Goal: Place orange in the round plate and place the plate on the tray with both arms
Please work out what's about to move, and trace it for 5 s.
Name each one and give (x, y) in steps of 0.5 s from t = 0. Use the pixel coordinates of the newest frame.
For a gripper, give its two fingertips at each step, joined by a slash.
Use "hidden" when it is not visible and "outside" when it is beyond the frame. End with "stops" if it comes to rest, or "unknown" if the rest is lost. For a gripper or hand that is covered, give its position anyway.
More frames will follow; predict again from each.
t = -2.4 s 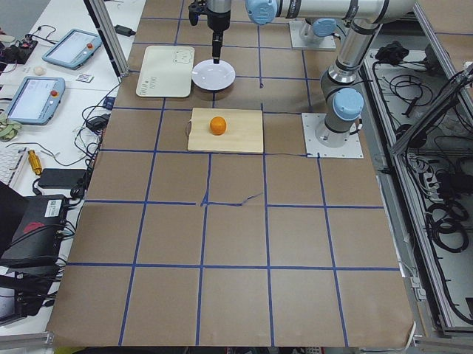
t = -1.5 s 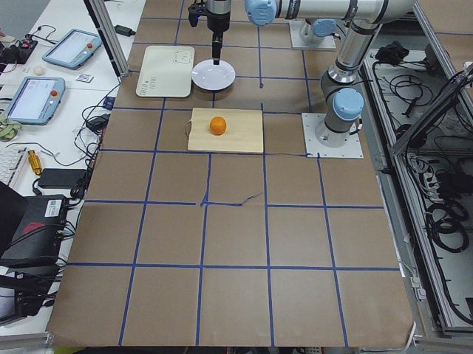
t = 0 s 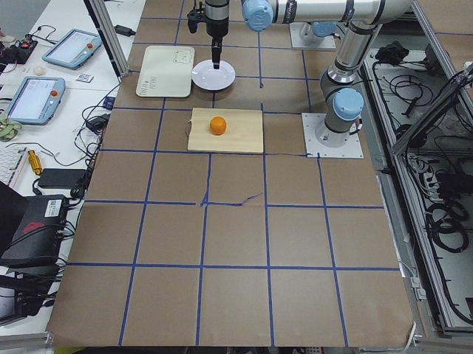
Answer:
orange: (218, 125) (218, 125) (218, 125) (218, 125) (218, 125) (218, 125) (215, 122) (210, 117) (207, 110) (206, 96) (206, 83)
right gripper: (217, 69)/(217, 62) (217, 77)/(217, 69) (212, 101)/(213, 93) (213, 118)/(214, 109) (214, 129)/(215, 119) (215, 132)/(217, 121) (213, 129)/(215, 118) (209, 125)/(211, 113) (206, 117)/(208, 107) (208, 102)/(206, 93) (209, 87)/(205, 79)

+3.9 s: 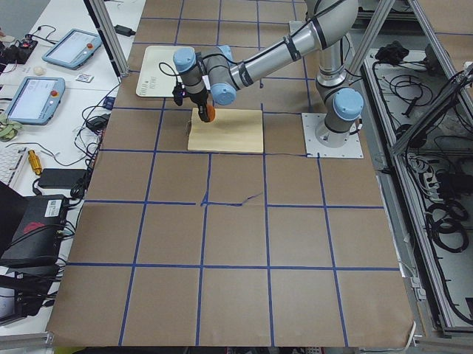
orange: (207, 113) (206, 99) (206, 86) (205, 72) (206, 72) (207, 73) (208, 74) (208, 74) (208, 74) (207, 73) (197, 69)
white round plate: (214, 74) (214, 74) (214, 74) (214, 74) (214, 74) (214, 74) (214, 74) (214, 74) (214, 74) (212, 74) (204, 71)
right gripper: (205, 121)/(208, 110) (207, 106)/(207, 96) (209, 91)/(205, 82) (211, 76)/(203, 68) (208, 80)/(203, 71) (205, 85)/(203, 75) (204, 90)/(203, 79) (206, 92)/(206, 82) (209, 95)/(209, 84) stops
left gripper: outside outside outside outside outside outside (214, 48)/(214, 42) (214, 53)/(214, 48) (214, 59)/(214, 55) (213, 63)/(213, 60) (205, 60)/(205, 57)

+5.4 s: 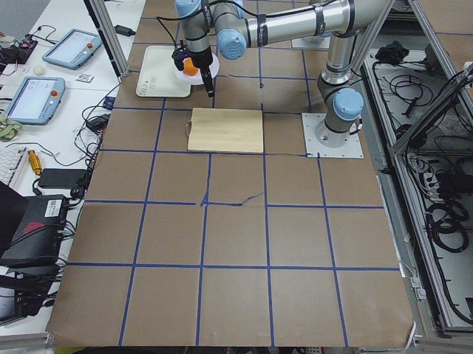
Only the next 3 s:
orange: (190, 66) (178, 67) (167, 68) stops
white round plate: (197, 68) (185, 68) (173, 68) stops
right gripper: (211, 97)/(211, 86) (211, 97)/(211, 86) (211, 97)/(211, 86) (212, 95)/(212, 85) (213, 93)/(213, 83) (213, 89)/(213, 80) (213, 86)/(214, 77)
left gripper: (200, 57)/(200, 54) (190, 57)/(190, 54) (180, 57)/(180, 54) (178, 51)/(178, 47) (178, 44)/(179, 38) outside outside

